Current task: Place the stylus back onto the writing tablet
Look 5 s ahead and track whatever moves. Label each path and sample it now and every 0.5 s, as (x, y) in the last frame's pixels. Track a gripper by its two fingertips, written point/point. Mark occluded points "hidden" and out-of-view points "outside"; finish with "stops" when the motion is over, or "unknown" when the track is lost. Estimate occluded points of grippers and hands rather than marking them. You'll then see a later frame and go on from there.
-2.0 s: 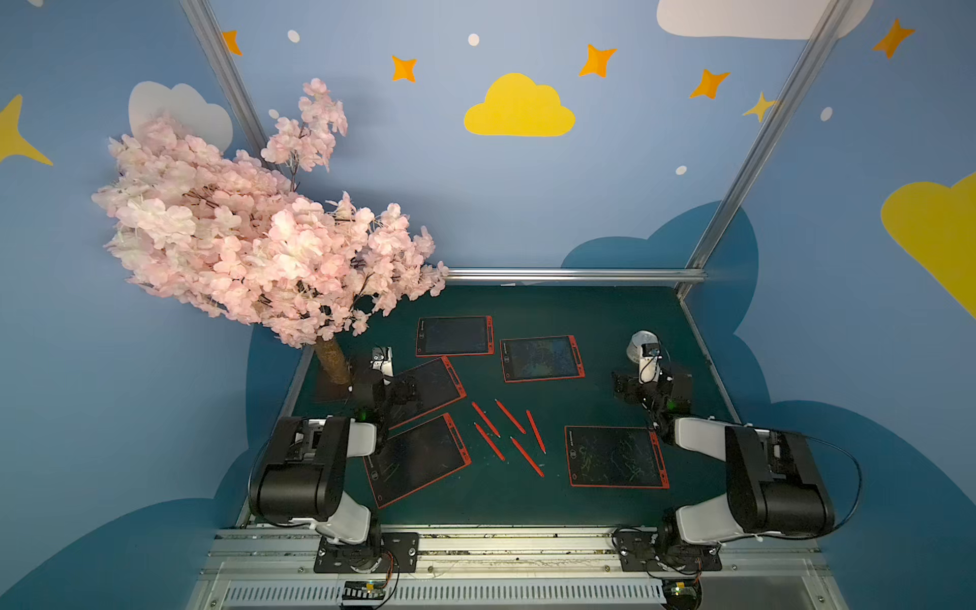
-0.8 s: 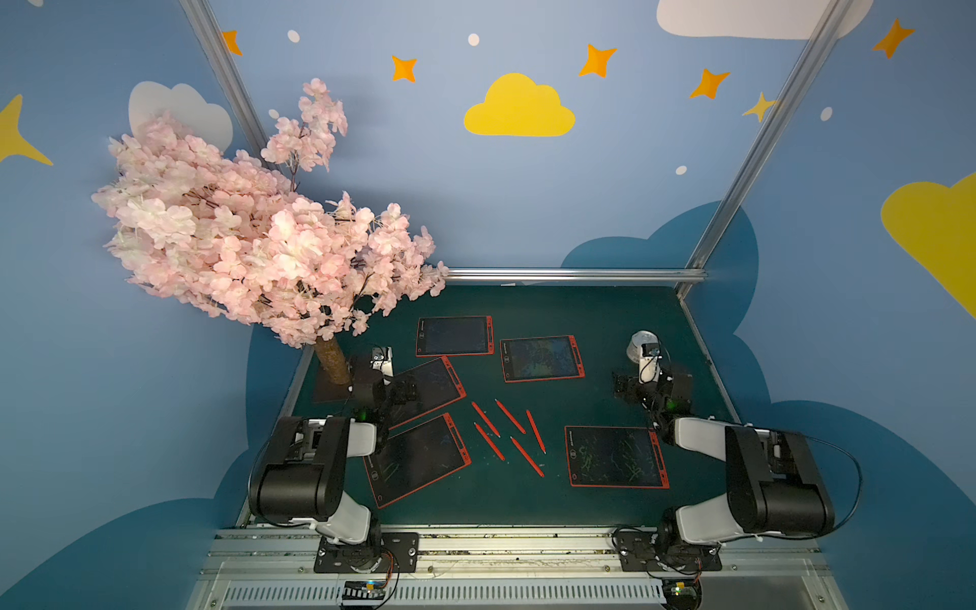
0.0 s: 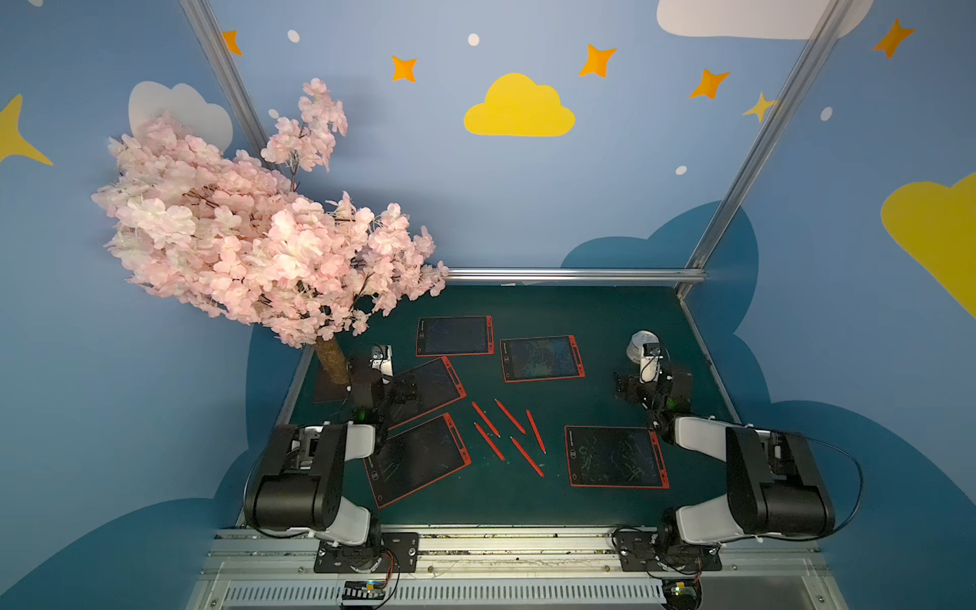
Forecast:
left gripper: (418, 380)/(415, 400) (444, 359)/(440, 377) (489, 353)/(481, 374) (514, 365)/(499, 387) (511, 370)/(494, 390) (502, 375)/(484, 395) stops
right gripper: (616, 393)/(615, 372) (628, 373)/(629, 352) (629, 376)/(629, 353) (596, 409)/(593, 387) (559, 422)/(562, 403) (539, 414)/(547, 400) (532, 413)/(543, 403) (527, 415)/(541, 408) (527, 421)/(540, 415) stops

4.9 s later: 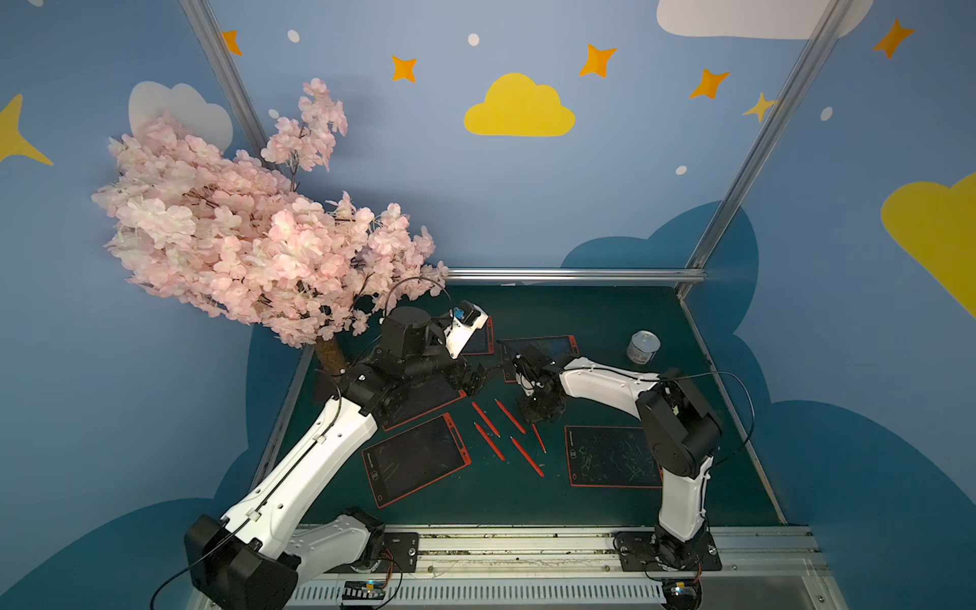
red stylus: (537, 432) (538, 432) (548, 429) (567, 417) (588, 389) (585, 368) (576, 369) stops
left gripper: (497, 372)/(479, 392) (497, 372)/(479, 392) (501, 370)/(484, 390) (514, 365)/(501, 385) (545, 360)/(539, 373) (569, 365)/(564, 372) stops
right gripper: (531, 422)/(537, 419) (532, 422)/(537, 419) (542, 418)/(546, 415) (563, 405)/(566, 401) (589, 376)/(590, 371) (588, 355)/(589, 351) (577, 354)/(579, 349) (569, 354)/(571, 349) (572, 355)/(574, 350) stops

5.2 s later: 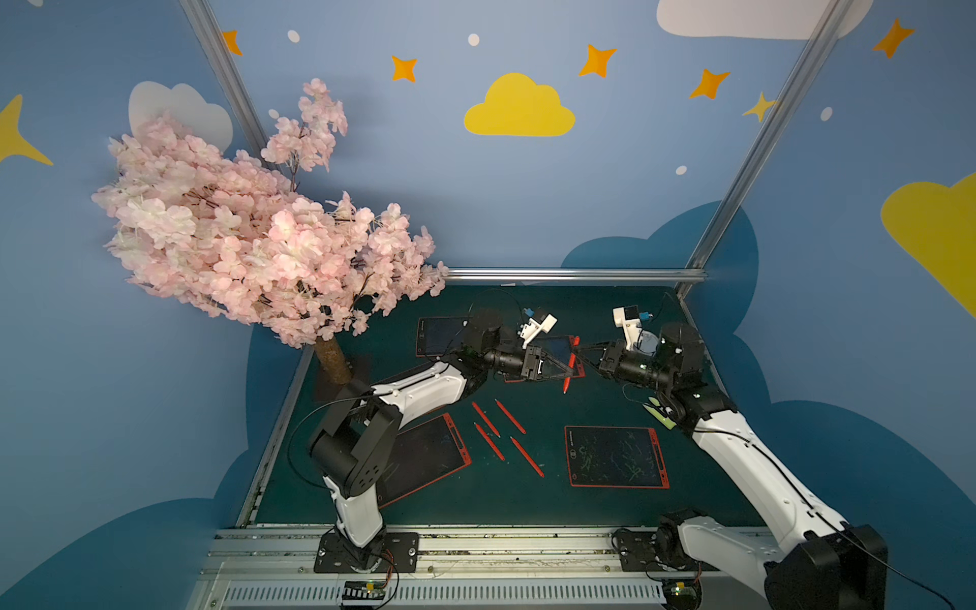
red stylus: (570, 364) (559, 344) (549, 332) (543, 347) (537, 344) (533, 340) stops
left gripper: (573, 371)/(572, 374) (562, 350)/(560, 353) (551, 338)/(549, 341) (545, 353)/(543, 357) (539, 351)/(537, 354) (535, 346)/(533, 349) stops
right gripper: (578, 361)/(580, 345) (579, 387)/(581, 372) (581, 417)/(584, 402) (584, 458)/(589, 441) (571, 472)/(575, 455) (564, 471)/(569, 455) (555, 462)/(563, 449) (555, 462)/(564, 450) (572, 477)/(576, 462) (563, 470)/(570, 456) (563, 462)/(572, 452)

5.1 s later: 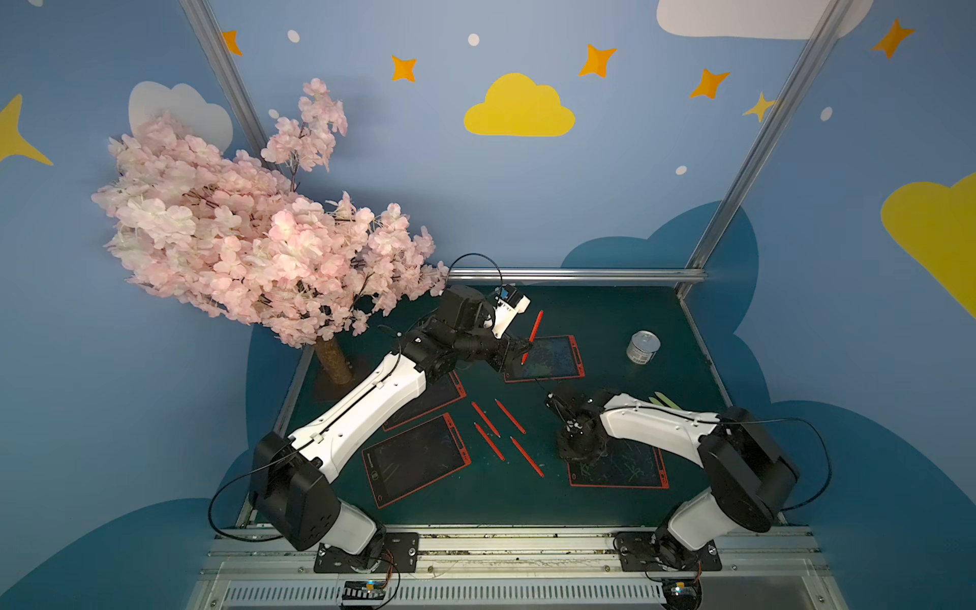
red stylus: (532, 337) (532, 337) (532, 337) (534, 339) (541, 345) (541, 345) (541, 345) (543, 345) (546, 347) (552, 355) (559, 365)
red-framed writing tablet: (616, 456) (624, 457) (631, 457) (631, 457) (631, 457) (628, 457) (611, 456) (595, 457) (581, 458) stops
left gripper: (534, 343)/(532, 346) (534, 343)/(532, 346) (534, 343)/(532, 346) (536, 345)/(534, 348) (543, 351)/(541, 354) (543, 351)/(541, 354) (543, 351)/(541, 354) (544, 352)/(543, 355) (548, 354)/(546, 357) (554, 362)/(552, 365) (560, 371)/(558, 374)
right gripper: (563, 461)/(572, 451) (574, 462)/(583, 453) (586, 464)/(595, 454) (627, 459)/(631, 445) (682, 464)/(674, 443) (678, 458)/(670, 436) (650, 443)/(641, 423) (624, 429)/(617, 410) (601, 416)/(599, 397) (585, 397)/(584, 380) (573, 378)/(572, 361)

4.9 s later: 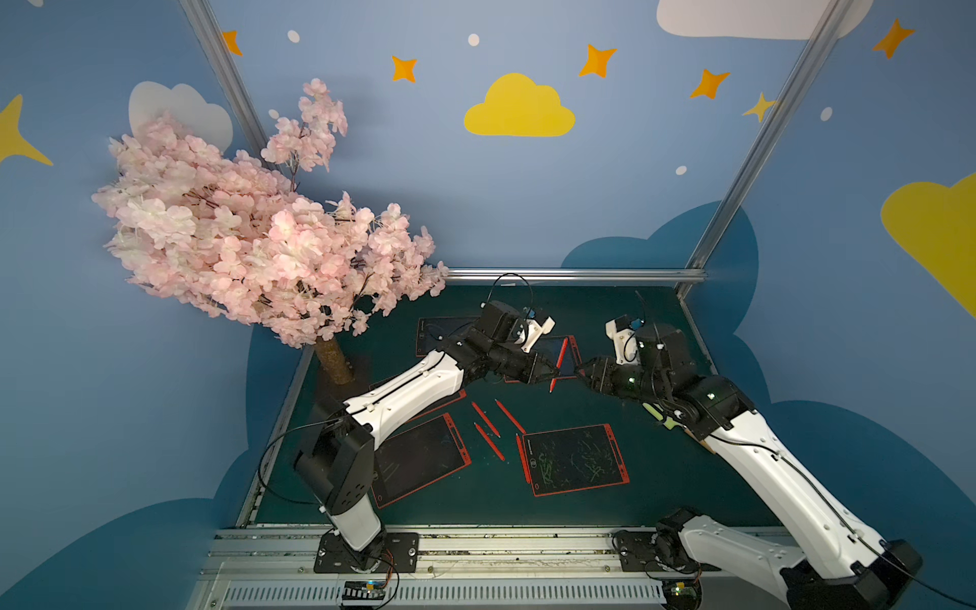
red stylus: (558, 364) (561, 366) (561, 367) (562, 367) (562, 367) (563, 366) (563, 366) (563, 366) (573, 367) (594, 389) (604, 412)
left gripper: (560, 371)/(558, 374) (561, 372)/(560, 375) (561, 372)/(560, 375) (562, 372)/(560, 375) (562, 372)/(561, 375) (563, 372)/(561, 375) (563, 370)/(561, 377) (564, 368)/(560, 379) (567, 369)/(560, 383) (570, 399)/(556, 414) (571, 420)/(552, 437)
right gripper: (576, 380)/(575, 363) (560, 371)/(561, 355) (558, 368)/(561, 355) (559, 366)/(561, 356) (559, 365)/(561, 357) (560, 363)/(561, 358) (560, 363)/(561, 358) (560, 363)/(561, 358) (570, 364)/(571, 359) (590, 386)/(592, 382) (600, 407)/(603, 403)

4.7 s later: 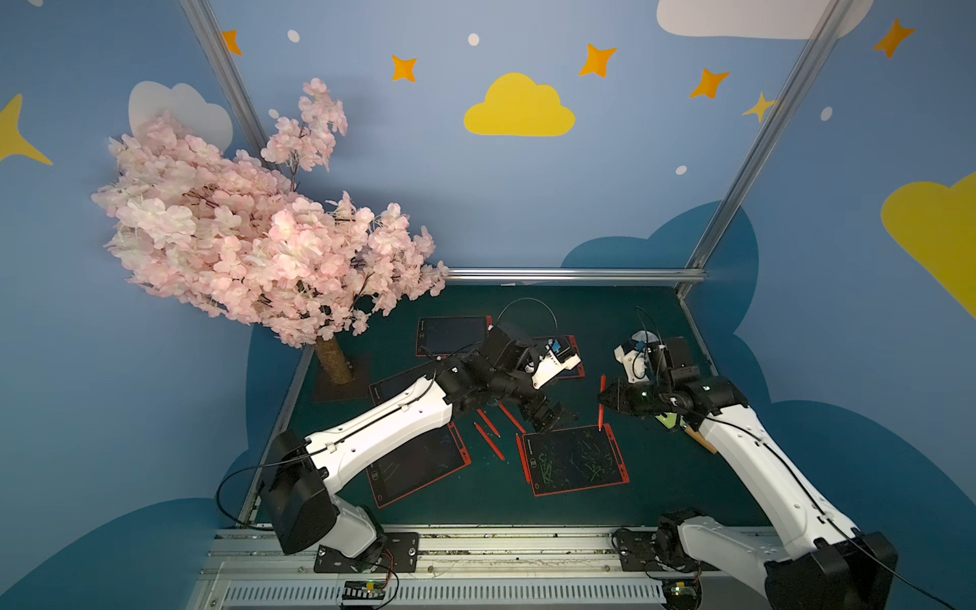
red stylus: (601, 403) (606, 418) (610, 434) (614, 445) stops
left gripper: (570, 416)/(552, 433) (571, 423)/(551, 440) (571, 429)/(551, 446) stops
right gripper: (598, 400)/(599, 395) (602, 412)/(605, 409) (606, 425)/(610, 423) (609, 435)/(614, 433) (610, 438)/(615, 436) (610, 437)/(614, 435) (608, 432)/(614, 430) (606, 426)/(613, 424) stops

